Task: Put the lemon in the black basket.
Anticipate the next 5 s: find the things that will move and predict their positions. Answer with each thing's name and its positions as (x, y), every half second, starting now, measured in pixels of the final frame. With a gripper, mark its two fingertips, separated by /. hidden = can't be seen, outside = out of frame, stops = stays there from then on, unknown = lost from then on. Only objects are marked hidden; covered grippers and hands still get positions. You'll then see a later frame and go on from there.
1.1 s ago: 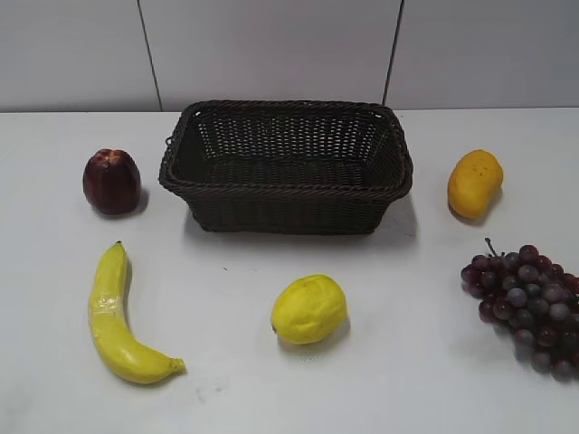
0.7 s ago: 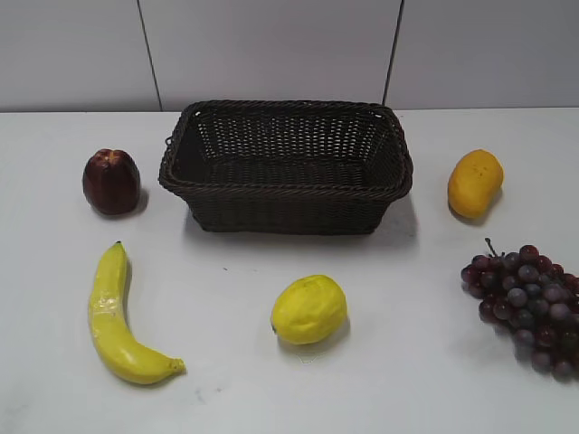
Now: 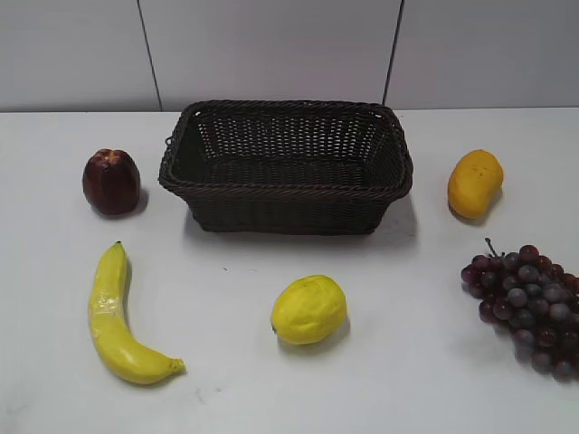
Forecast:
yellow lemon: (309, 309) (309, 309) (309, 309) (309, 309) (309, 309) (309, 310) (307, 316) (305, 293) (300, 199) (295, 130) (300, 178)
robot's left gripper: outside outside outside/(36, 255) (191, 210)/(240, 244) (312, 246)/(351, 298) (325, 271)/(352, 326) (325, 283)/(351, 335) (318, 303)/(341, 349) (333, 157)/(360, 200) (302, 91)/(330, 122) (312, 150)/(337, 178)

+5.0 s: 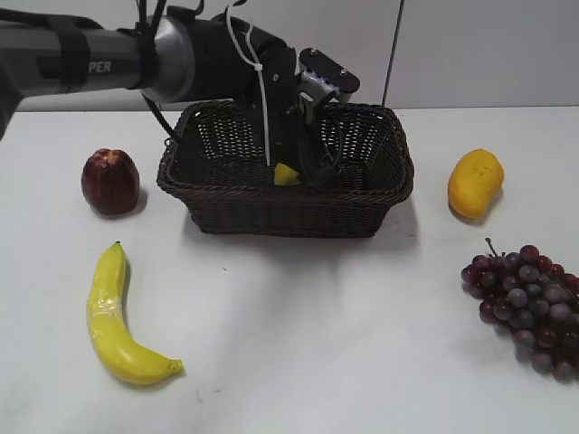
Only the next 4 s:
robot's left gripper: (311, 148)/(337, 175) (313, 127)/(345, 160) (221, 66)/(255, 93) (90, 66)/(133, 71) outside/(24, 112) outside outside outside outside

